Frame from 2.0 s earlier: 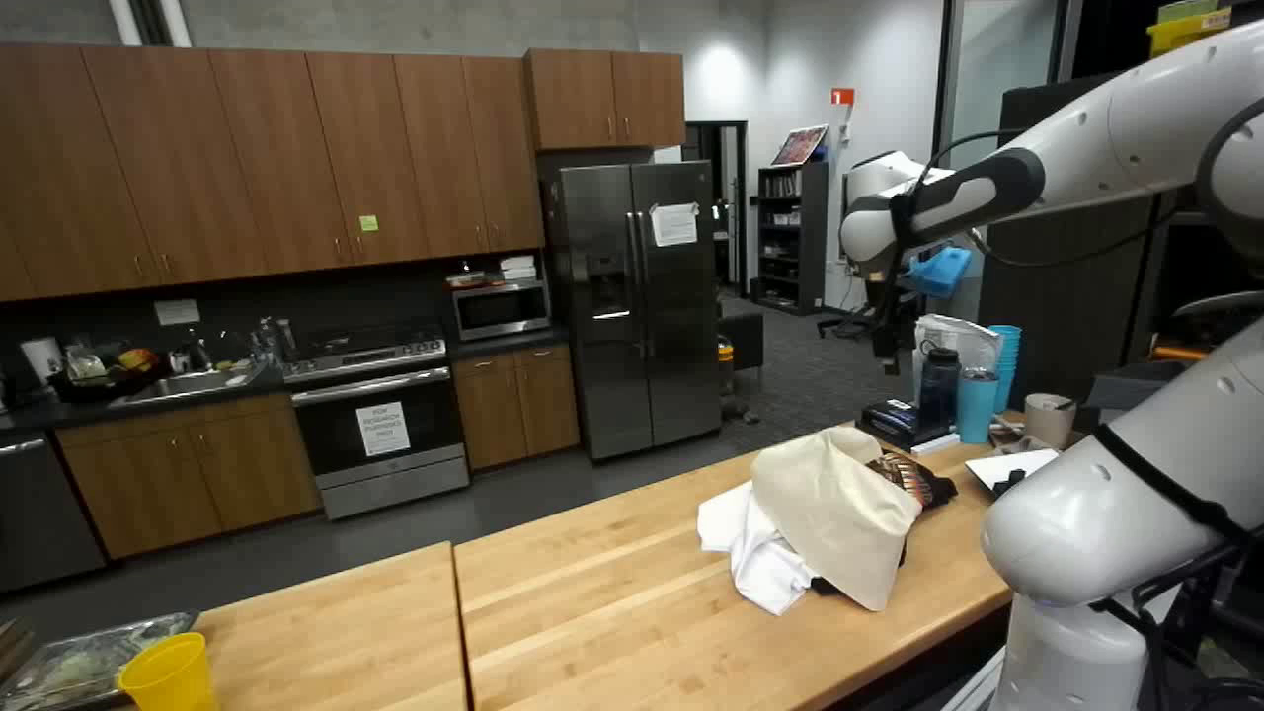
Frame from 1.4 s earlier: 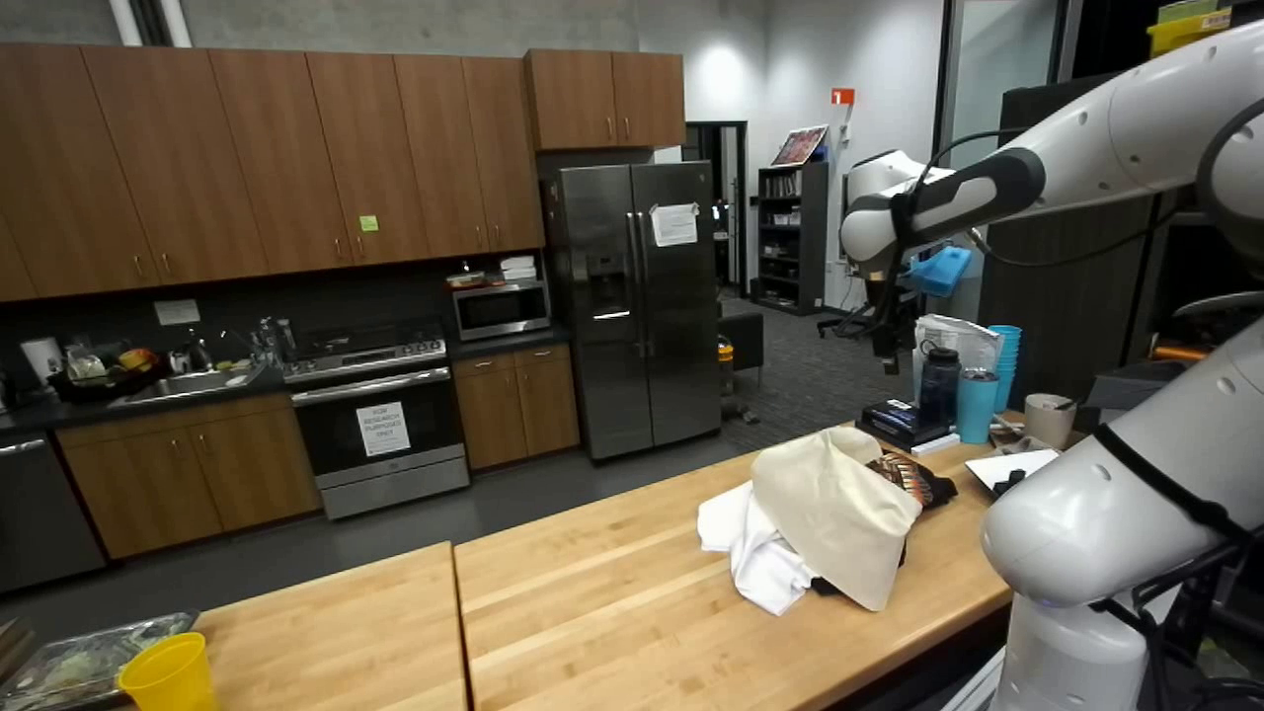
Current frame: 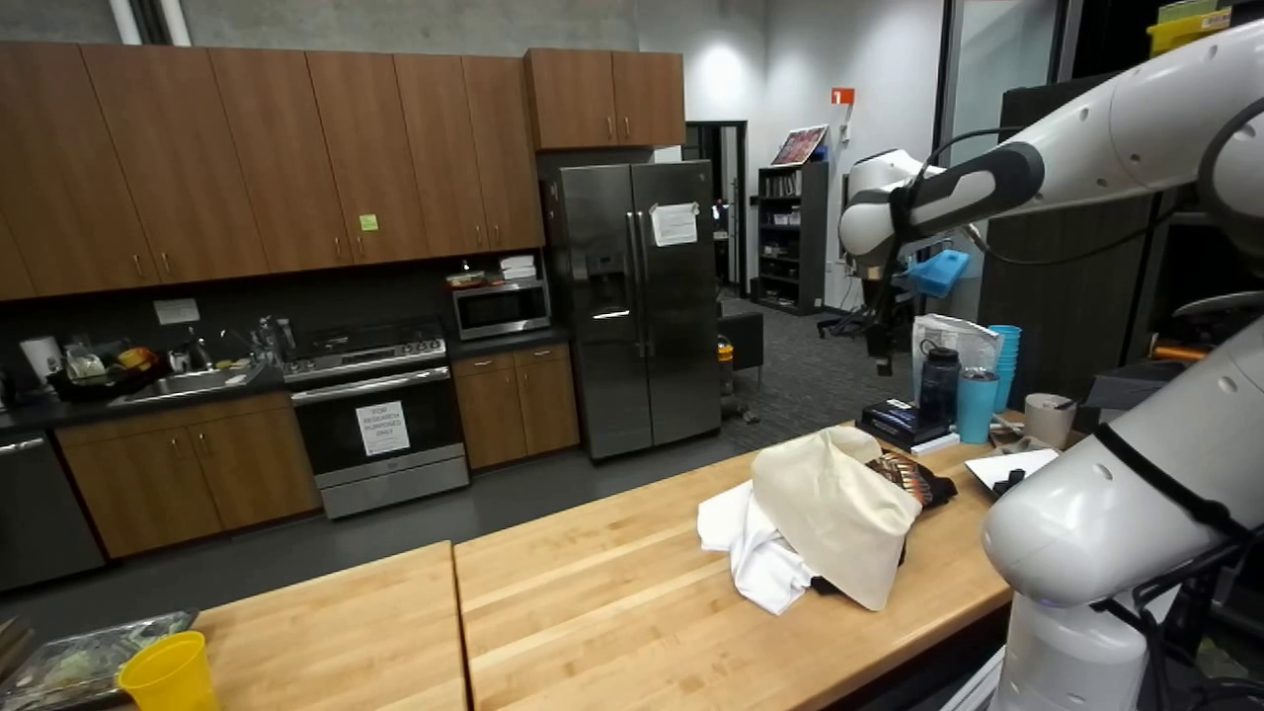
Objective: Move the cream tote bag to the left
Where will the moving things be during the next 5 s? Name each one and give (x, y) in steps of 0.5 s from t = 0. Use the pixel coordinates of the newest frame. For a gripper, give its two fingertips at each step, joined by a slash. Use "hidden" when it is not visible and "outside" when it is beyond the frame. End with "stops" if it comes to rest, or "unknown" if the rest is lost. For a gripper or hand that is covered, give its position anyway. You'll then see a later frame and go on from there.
gripper: (901, 355)/(885, 377) (848, 361)/(825, 370) (848, 361)/(825, 369) (885, 384)/(858, 386) (948, 427)/(929, 437) (890, 453)/(878, 477) (863, 453)/(846, 478) (832, 406)/(813, 431) (861, 410)/(841, 433) (871, 423)/(859, 449) (833, 434)/(824, 462)

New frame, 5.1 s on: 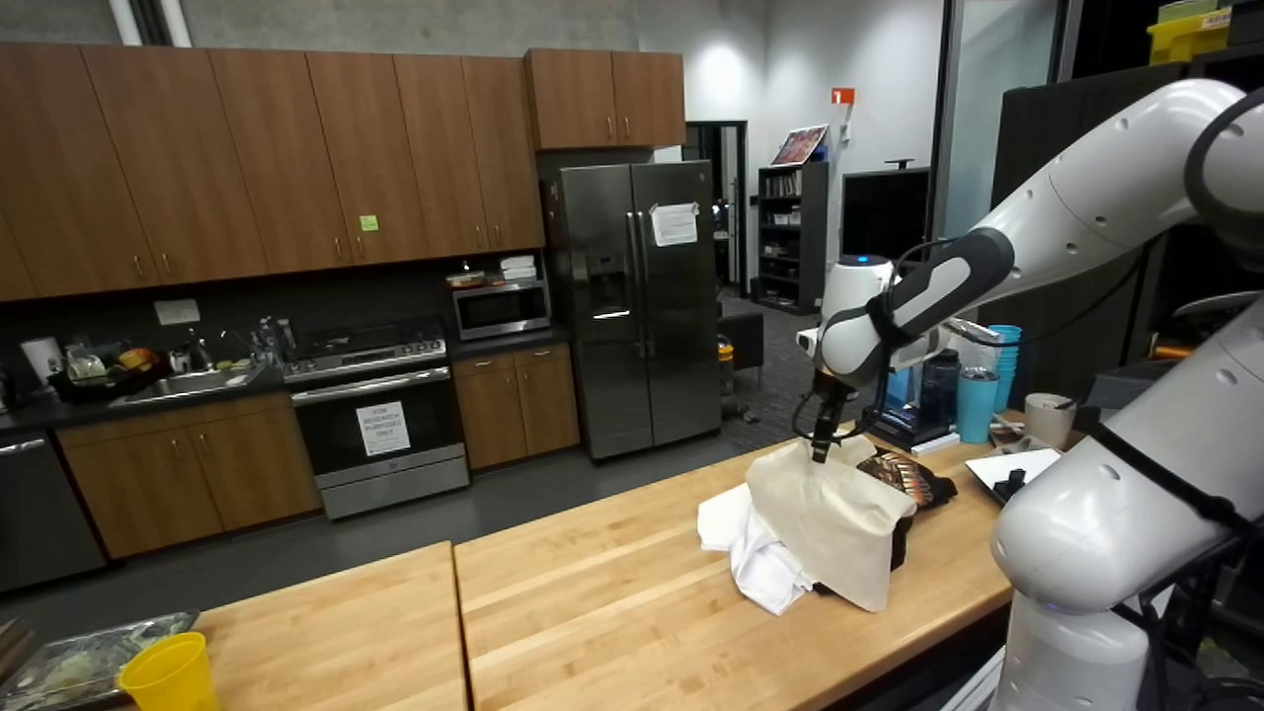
cream tote bag: (829, 517) (831, 515) (831, 516) (831, 519) (823, 516) (790, 494) (748, 489) (679, 530) (621, 568) (624, 585) (624, 585)
gripper: (827, 433)/(818, 461) (816, 431)/(792, 452) (837, 438)/(800, 449) (837, 476)/(814, 483) (817, 475)/(816, 476) (802, 428)/(802, 430) (729, 434)/(729, 435) (639, 465)/(639, 466) (606, 499)/(607, 506) (605, 490)/(607, 501) (600, 484)/(596, 510)

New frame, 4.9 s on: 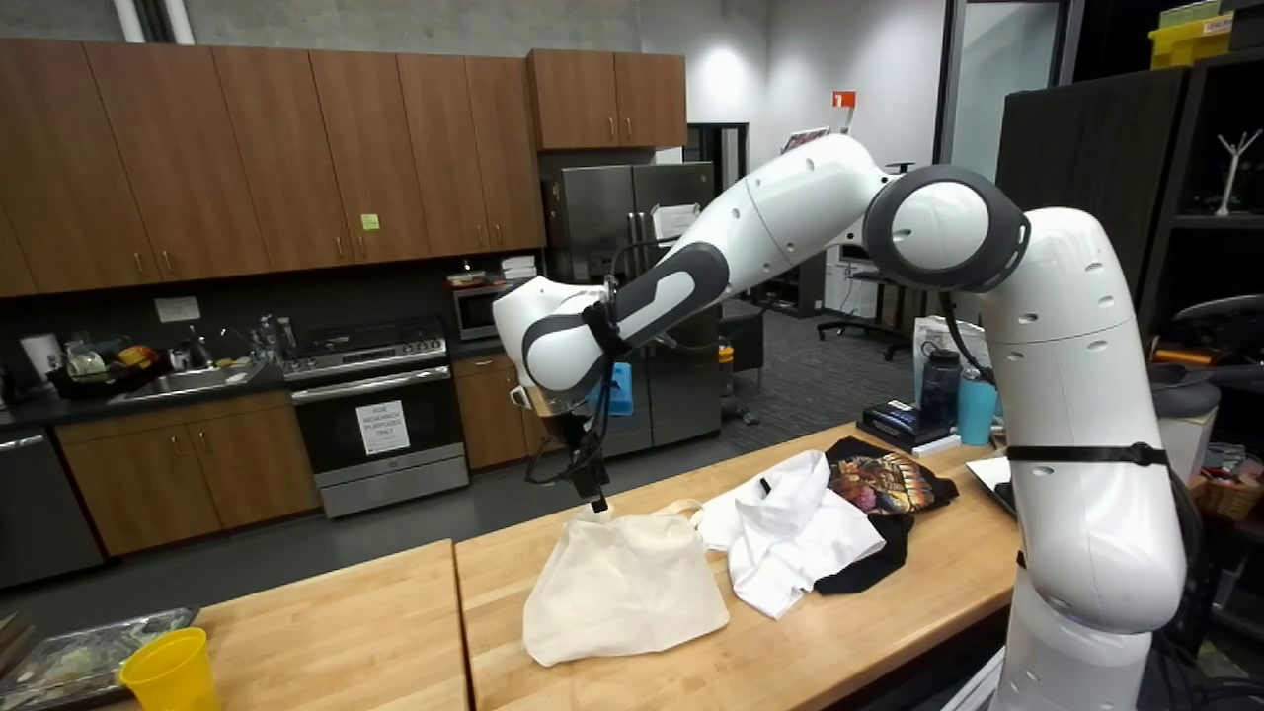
cream tote bag: (624, 585) (624, 585) (624, 585) (624, 585) (624, 585) (624, 585) (624, 585) (624, 585) (611, 586) (560, 584) (521, 601)
gripper: (604, 485)/(602, 509) (541, 498)/(517, 524) (540, 522)/(507, 553) (535, 468)/(502, 509) (562, 478)/(535, 523) (589, 480)/(560, 520) (601, 492)/(568, 525) (583, 518)/(559, 539) (547, 524)/(543, 528) (495, 500)/(494, 501) (436, 473)/(436, 474)

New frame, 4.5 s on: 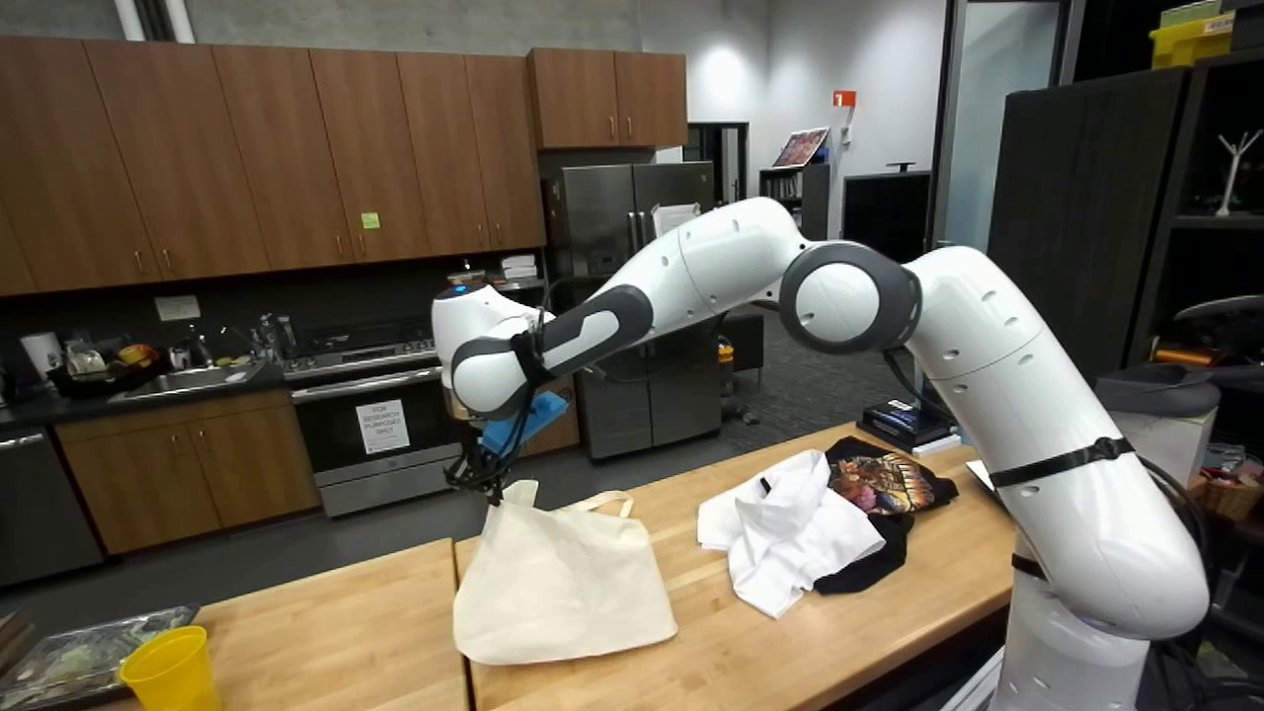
cream tote bag: (563, 583) (523, 600) (484, 616) (456, 629) (473, 626) (489, 637) (494, 650) stops
gripper: (497, 502)/(497, 503) (443, 472)/(442, 473) (357, 538)/(356, 539) (350, 592)/(349, 593) (385, 577)/(384, 577) (454, 548)/(446, 557) (469, 546)/(458, 562) (523, 460)/(496, 499) (541, 441)/(499, 484) (547, 441)/(503, 484) (560, 430)/(529, 477)

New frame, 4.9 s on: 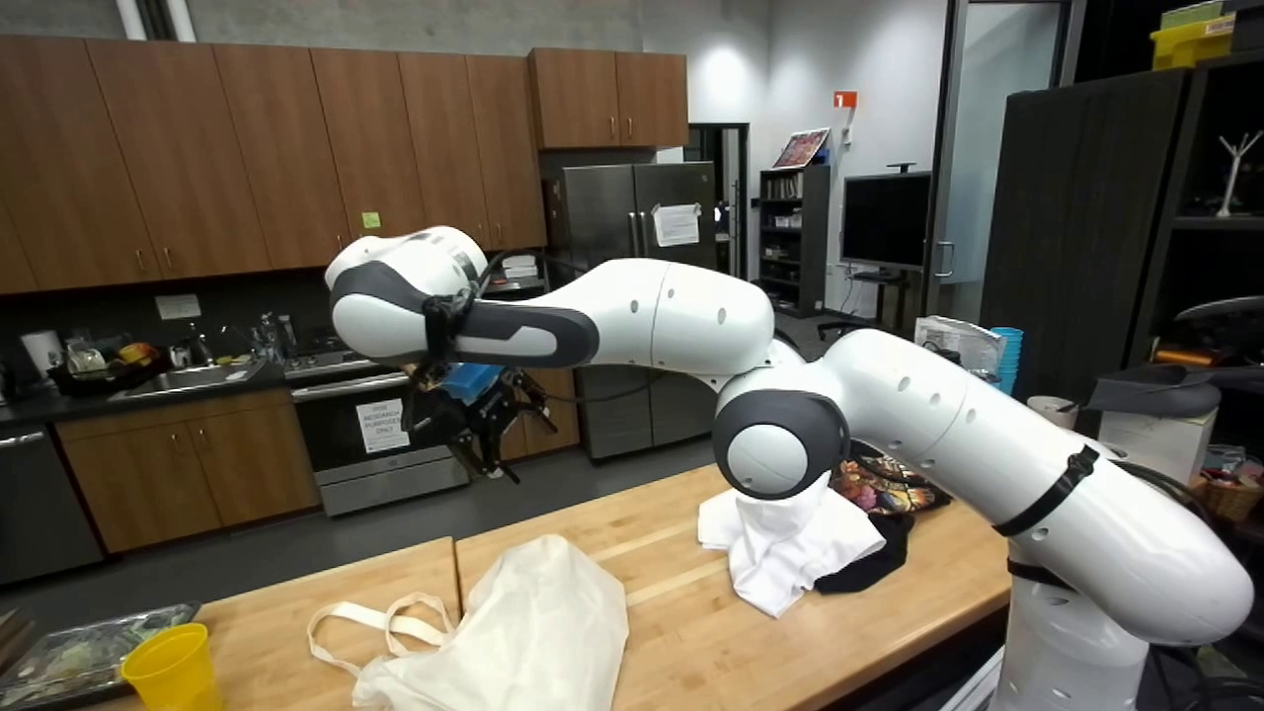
gripper: (555, 436)/(521, 482) (589, 375)/(579, 414) (622, 348)/(621, 378) (623, 331)/(630, 360) (675, 312)/(668, 341) (715, 318)/(689, 343) (713, 322)/(684, 349) (682, 356)/(642, 375) (632, 373)/(587, 381) (614, 369)/(572, 376) (611, 372)/(569, 377)

